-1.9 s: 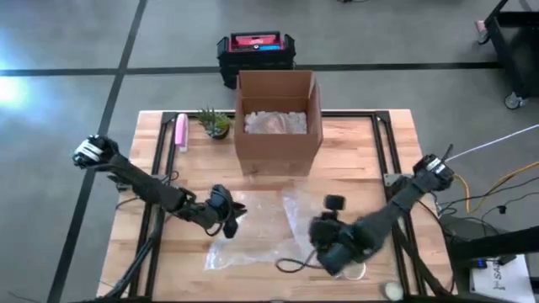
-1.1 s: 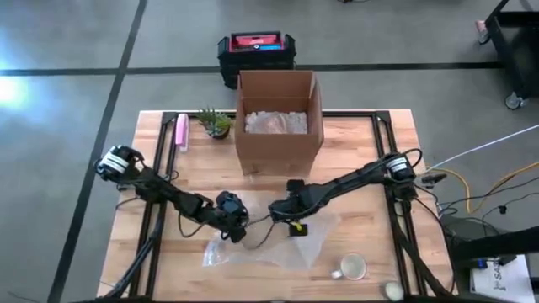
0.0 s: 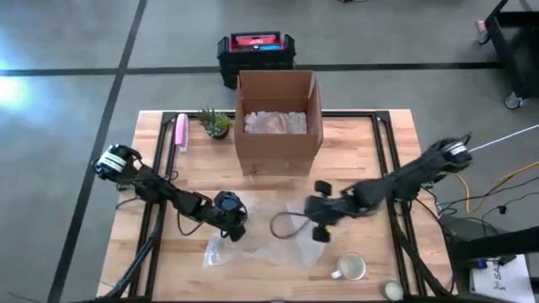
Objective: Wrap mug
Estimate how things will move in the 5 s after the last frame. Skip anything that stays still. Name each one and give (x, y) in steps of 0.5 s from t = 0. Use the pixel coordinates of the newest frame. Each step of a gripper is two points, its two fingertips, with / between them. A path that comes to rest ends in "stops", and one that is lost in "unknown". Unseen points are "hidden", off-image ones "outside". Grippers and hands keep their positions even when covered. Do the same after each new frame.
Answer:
white mug: (351, 267) (351, 267) (354, 269) (363, 275) (363, 275) (363, 275) (350, 259) (325, 227) (312, 245) (296, 240) (290, 238)
clear bubble wrap sheet: (267, 230) (276, 229) (285, 229) (291, 227) (288, 227) (287, 226) (287, 226) (288, 226) (289, 229) (291, 236) (291, 237)
right gripper: (305, 215)/(305, 208) (300, 226)/(300, 221) (302, 235)/(302, 231) (328, 239)/(328, 233) (357, 252)/(358, 242) (362, 264)/(363, 255) (350, 251)/(351, 244) (327, 224)/(328, 218) (307, 236)/(307, 230) (294, 233)/(294, 227) (290, 231)/(290, 224)

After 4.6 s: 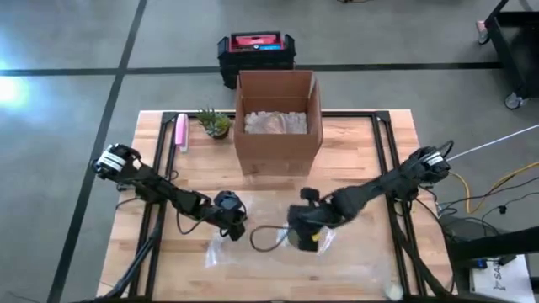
clear bubble wrap sheet: (291, 237) (291, 237) (291, 237) (291, 237) (289, 238) (278, 240) (267, 243) (275, 243) (283, 243) (282, 243) (274, 242)
left gripper: (240, 221)/(240, 226) (240, 221)/(240, 226) (240, 221)/(240, 226) (241, 221)/(241, 226) (248, 221)/(248, 226) (260, 222)/(261, 227) (265, 225)/(265, 231) (276, 230)/(278, 237) stops
right gripper: (291, 231)/(291, 225) (290, 231)/(290, 224) (290, 231)/(290, 224) (324, 247)/(325, 237) (343, 256)/(344, 246) (332, 252)/(333, 246) (304, 242)/(305, 238) (295, 239)/(296, 232) (344, 251)/(344, 237) (339, 248)/(342, 236) (328, 249)/(327, 244)

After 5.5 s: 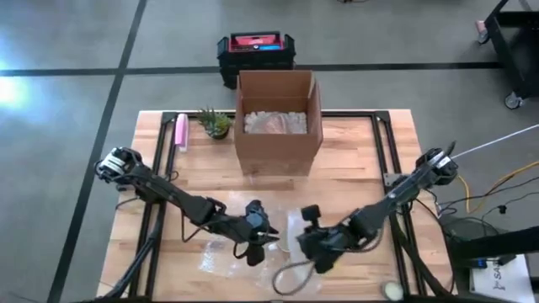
right gripper: (297, 241)/(297, 237) (286, 237)/(286, 231) (290, 236)/(290, 231) (293, 236)/(293, 231) (285, 240)/(285, 235) (278, 242)/(278, 237) (284, 238)/(284, 231) (287, 238)/(287, 231) (284, 242)/(284, 237) (287, 241)/(287, 235) (301, 244)/(301, 235)

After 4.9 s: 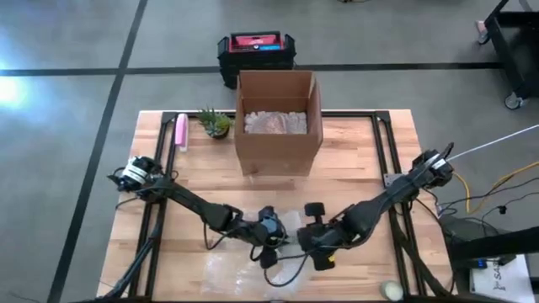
left gripper: (288, 237)/(289, 242) (288, 236)/(289, 242) (288, 236)/(288, 241) (288, 236)/(288, 241) (287, 236)/(287, 241) (285, 236)/(285, 241) (283, 236)/(283, 242) (274, 224)/(274, 229) (276, 223)/(276, 227) (285, 234)/(285, 237) (288, 238)/(288, 241)
right gripper: (298, 239)/(297, 231) (314, 263)/(313, 255) (303, 252)/(303, 245) (291, 240)/(292, 235) stops

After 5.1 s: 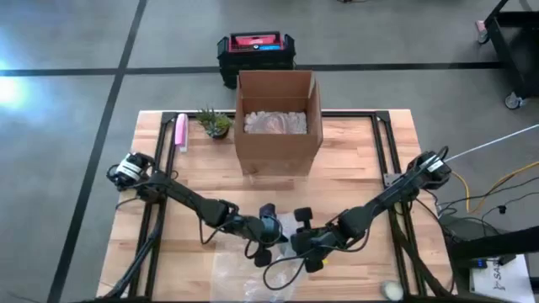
left gripper: (288, 238)/(288, 242) (288, 239)/(288, 242) (288, 239)/(288, 242) (287, 237)/(287, 240) (283, 235)/(283, 237) (283, 235)/(283, 238) (286, 239)/(286, 242) (286, 239)/(286, 242) (286, 239)/(286, 242) (286, 239)/(286, 242) (267, 228)/(267, 232)
right gripper: (291, 240)/(291, 236) (292, 239)/(291, 233) (291, 245)/(291, 239) (288, 244)/(288, 238) (287, 243)/(287, 238) (286, 243)/(286, 238) (285, 243)/(285, 238) (283, 242)/(283, 237) (286, 240)/(285, 235) (281, 243)/(281, 238) (280, 244)/(280, 239)

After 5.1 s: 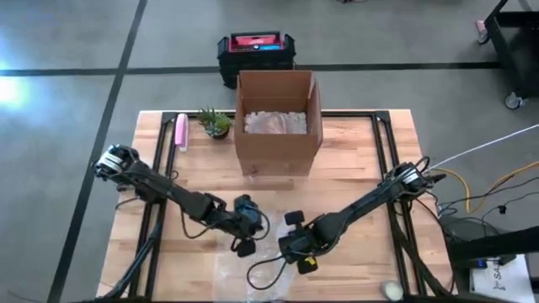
left gripper: (262, 226)/(262, 230) (279, 234)/(279, 238) (289, 238)/(289, 242) stops

